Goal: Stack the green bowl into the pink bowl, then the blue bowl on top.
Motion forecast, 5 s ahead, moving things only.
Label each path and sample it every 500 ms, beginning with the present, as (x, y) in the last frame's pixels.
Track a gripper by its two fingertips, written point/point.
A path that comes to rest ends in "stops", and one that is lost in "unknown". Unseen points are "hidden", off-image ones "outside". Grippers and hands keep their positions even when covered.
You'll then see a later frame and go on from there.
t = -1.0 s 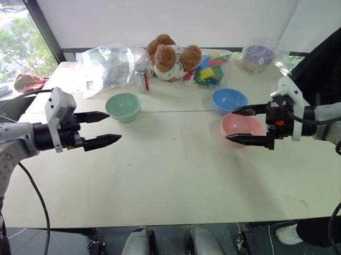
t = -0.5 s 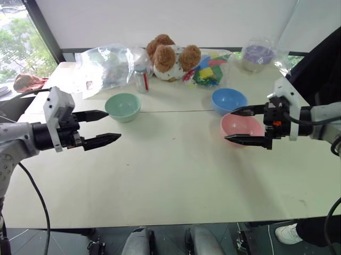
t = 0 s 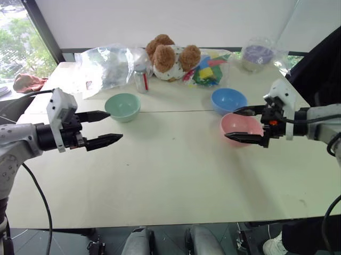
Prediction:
pink bowl: (242, 130) (243, 128) (237, 124) (184, 135) (183, 142) (183, 148) stops
green bowl: (123, 107) (123, 107) (121, 108) (124, 107) (124, 107) (124, 107) (120, 106) (115, 104) (168, 92) (187, 131) (184, 145)
left gripper: (124, 135)/(111, 114) (128, 135)/(116, 115) (130, 137)/(117, 116) (129, 129)/(116, 108) (127, 127)/(113, 106) (123, 124)/(108, 104) (126, 120)/(116, 105) (128, 118)/(124, 114) (170, 110)/(166, 104) (177, 150)/(177, 143) (170, 163)/(175, 155)
right gripper: (224, 135)/(232, 112) (215, 143)/(227, 129) (221, 135)/(226, 130) (181, 157)/(184, 149) (185, 155)/(184, 137) (192, 149)/(187, 118) (199, 122)/(202, 95) (202, 122)/(210, 96) (213, 123)/(221, 98) (233, 126)/(244, 103) (233, 152)/(241, 126)

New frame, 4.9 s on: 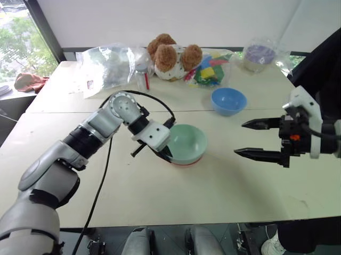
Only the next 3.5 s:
blue bowl: (229, 101) (229, 101) (223, 100) (224, 100) (226, 96) (207, 110) (187, 136) (183, 144)
left gripper: (172, 163)/(173, 157) (164, 167)/(181, 144) (152, 122)/(152, 97) (138, 134)/(132, 113) (138, 133)/(129, 110) (137, 129)/(127, 107) (136, 129)/(126, 108) (140, 136)/(130, 115)
right gripper: (233, 151)/(241, 125) (234, 157)/(241, 130) (224, 124)/(238, 105) (205, 120)/(216, 104) (212, 111)/(217, 106) (209, 126)/(212, 120) (197, 154)/(197, 147) (202, 166)/(186, 143)

